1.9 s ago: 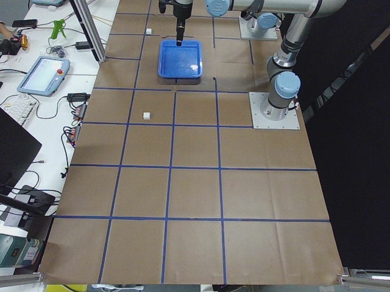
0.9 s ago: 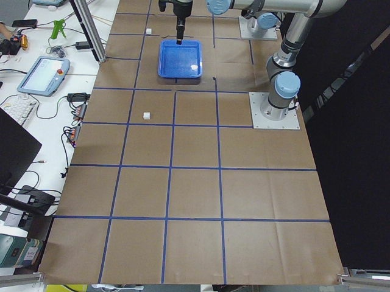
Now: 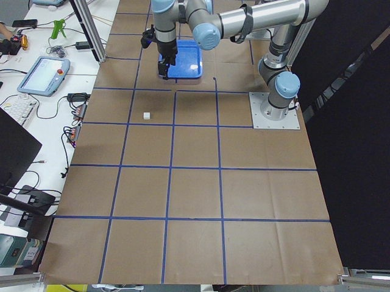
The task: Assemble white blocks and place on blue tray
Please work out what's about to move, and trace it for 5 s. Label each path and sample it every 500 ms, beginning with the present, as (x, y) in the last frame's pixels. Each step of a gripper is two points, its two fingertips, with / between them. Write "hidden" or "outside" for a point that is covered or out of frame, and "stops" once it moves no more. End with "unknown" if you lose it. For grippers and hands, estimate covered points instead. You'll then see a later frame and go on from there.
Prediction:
small white block: (146, 116) (146, 116) (146, 116) (146, 116) (146, 116) (153, 100) (161, 80) (170, 60) (175, 61) (179, 61) (181, 62)
small white block: hidden hidden hidden (149, 31) (149, 31) (149, 31) (149, 31) (149, 31) (149, 30) (149, 29) (149, 22)
robot's left gripper: (166, 79)/(173, 66) (138, 106)/(151, 96) (130, 117)/(146, 111) (135, 117)/(151, 113) (140, 117)/(151, 115) (142, 114)/(148, 113) (148, 87)/(154, 86) (168, 62)/(174, 62) (175, 60)/(180, 59) (178, 62)/(183, 62) (178, 63)/(186, 63)
robot's right gripper: outside outside outside (154, 7)/(140, 6) (155, 17)/(142, 17) (156, 24)/(143, 24) (158, 29)/(145, 29) (158, 31)/(147, 31) (156, 32)/(149, 32) (154, 31)/(149, 31) (153, 24)/(148, 23)

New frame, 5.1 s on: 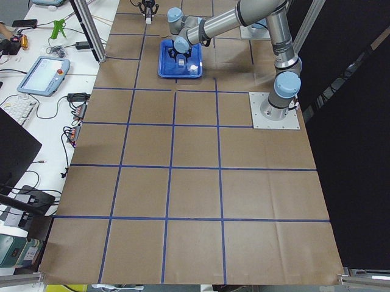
small white block: (149, 21) (156, 24) (164, 27) hidden hidden hidden (177, 57) (179, 58) stops
robot's left gripper: (178, 62)/(187, 62) (174, 56)/(186, 56) (174, 53)/(188, 50) (180, 53)/(194, 48) (181, 58)/(196, 52) (181, 62)/(192, 53) (182, 59)/(187, 48) (184, 56)/(186, 45) (185, 56)/(187, 45) (183, 54)/(185, 43) (184, 52)/(185, 41)
robot's right gripper: (153, 22)/(148, 22) (159, 19)/(154, 19) (169, 25)/(164, 25) (174, 38)/(169, 37) (179, 50)/(174, 49) (181, 57)/(176, 56) (182, 58)/(178, 57) (185, 60)/(179, 59) stops

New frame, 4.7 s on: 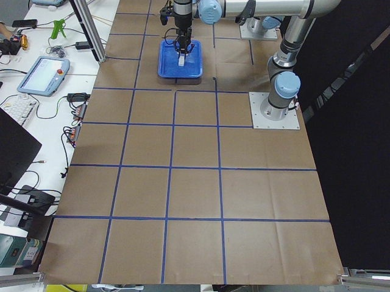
robot's left gripper: (183, 54)/(185, 42) (184, 49)/(185, 38) (184, 48)/(185, 36) stops
robot's right gripper: (185, 60)/(180, 59) (186, 61)/(181, 60) (186, 61)/(181, 60) (187, 61)/(180, 59) (188, 58)/(176, 56) (188, 47)/(175, 45) (185, 29)/(175, 26) (183, 9)/(176, 3) outside outside outside

